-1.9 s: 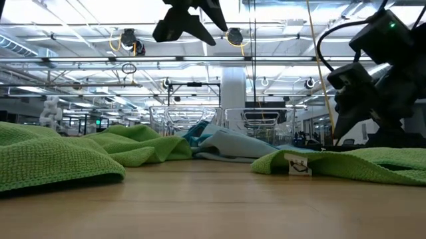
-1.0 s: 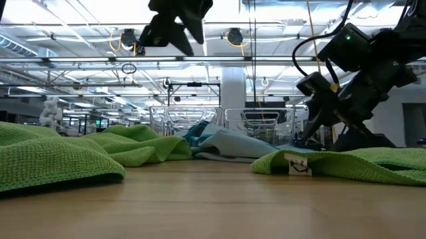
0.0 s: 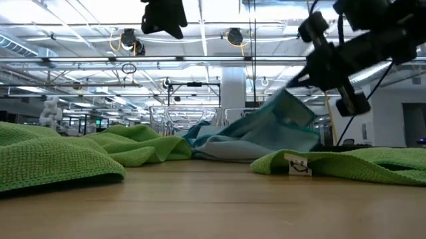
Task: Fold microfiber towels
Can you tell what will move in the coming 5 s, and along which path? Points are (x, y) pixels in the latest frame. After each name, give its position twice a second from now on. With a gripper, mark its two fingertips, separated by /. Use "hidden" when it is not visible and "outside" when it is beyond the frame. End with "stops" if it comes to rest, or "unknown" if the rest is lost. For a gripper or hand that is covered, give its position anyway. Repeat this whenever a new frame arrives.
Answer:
light blue microfiber towel: (260, 134) (261, 113) (258, 90) (260, 88) (259, 91) (248, 95) (237, 93) (233, 92) (235, 92) (235, 92) (248, 92)
robot's left gripper: (182, 38)/(185, 27) (220, 11)/outside outside (241, 18)/(253, 0) (248, 32)/(250, 30) (239, 4)/(239, 4) outside outside outside outside outside
robot's right gripper: (287, 85)/(287, 85) (271, 36)/(271, 36) (267, 10)/(267, 10) (267, 7)/(267, 7) (265, 15)/(265, 15) (267, 5)/(267, 20) outside/(264, 1) outside outside outside outside

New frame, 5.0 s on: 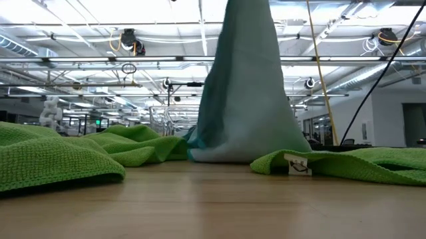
light blue microfiber towel: (248, 92) (257, 92) (258, 93) (257, 93) (258, 91) (258, 91) (257, 91) (252, 86) (240, 74) (218, 64) (211, 65)
robot's left gripper: outside outside (199, 60)/(208, 44) (198, 97)/(206, 86) (209, 114)/(224, 108) (221, 131)/(237, 127) (217, 142)/(227, 140) (225, 125)/(226, 124) (190, 38)/(190, 37) outside outside

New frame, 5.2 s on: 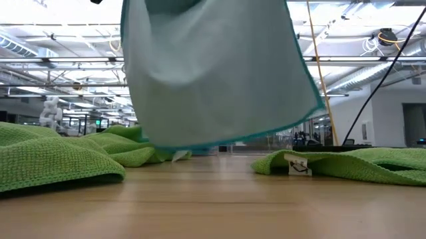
light blue microfiber towel: (214, 68) (207, 65) (212, 66) (223, 71) (222, 86) (222, 80) (234, 74) (249, 74) (246, 72) (236, 71) (231, 82)

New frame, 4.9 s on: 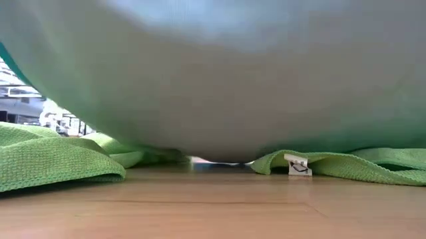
light blue microfiber towel: (233, 76) (222, 104) (213, 129) (213, 142) (213, 149) (213, 156) (214, 161) (215, 165) (216, 170) stops
robot's left gripper: outside outside (46, 28)/(45, 27) (72, 77)/(72, 77) (89, 83)/(89, 82) (108, 88)/(108, 88) (90, 93)/(90, 93) (110, 97)/(110, 97) (110, 106)/(110, 101) (93, 102)/(101, 90) (44, 61)/(70, 34)
robot's right gripper: outside outside outside outside (411, 118)/(411, 118) (408, 124)/(408, 124) (401, 123)/(401, 123) (398, 122)/(398, 123) (390, 118)/(400, 130) (399, 110)/(411, 122) (395, 90)/(404, 104)

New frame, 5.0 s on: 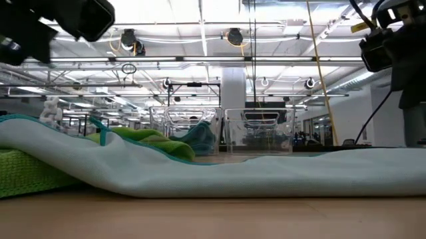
green waffle-textured towel: (41, 165) (41, 165) (41, 166) (41, 163) (41, 154) (41, 149) (41, 150) (41, 152) stops
robot's left gripper: (44, 61)/(70, 34) outside/(46, 88) outside/(45, 143) (33, 142)/(35, 141) (60, 128)/(62, 127) (60, 123)/(61, 122) (58, 125)/(59, 124) (51, 128)/(53, 127) (46, 130)/(48, 128) stops
robot's right gripper: (395, 90)/(404, 104) (402, 86)/(407, 101) (401, 78)/(406, 94) (364, 55)/(369, 73) (252, 34)/(254, 54) (152, 40)/(151, 62) (128, 85)/(126, 109) (125, 117)/(125, 137) (123, 123)/(124, 142) (115, 136)/(122, 150) (117, 146)/(122, 158)

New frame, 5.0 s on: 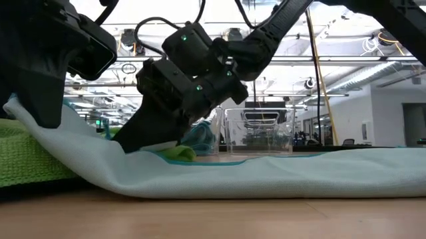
light blue microfiber towel: (216, 169) (212, 166) (208, 163) (215, 140) (229, 123) (243, 132) (229, 139) (213, 145) (210, 146) (211, 147) (214, 149)
crumpled green microfiber towel: (138, 150) hidden hidden hidden (149, 128) (160, 129) (167, 131) (169, 135) stops
robot's left gripper: (45, 132)/(47, 130) (41, 134)/(43, 132) (26, 137)/(36, 128) (42, 59)/(44, 57) outside outside (94, 15)/(94, 14) (89, 59)/(90, 58) (90, 63)/(90, 62) (96, 66)/(96, 65) (107, 70)/(108, 69)
robot's right gripper: (117, 146)/(122, 158) (117, 154)/(118, 158) (118, 134)/(118, 135) (124, 107)/(124, 108) (166, 40)/(166, 41) (165, 53)/(165, 54) (165, 61)/(166, 65) (190, 85)/(190, 99) (174, 66)/(172, 86) (185, 71)/(180, 88) (203, 85)/(201, 102)

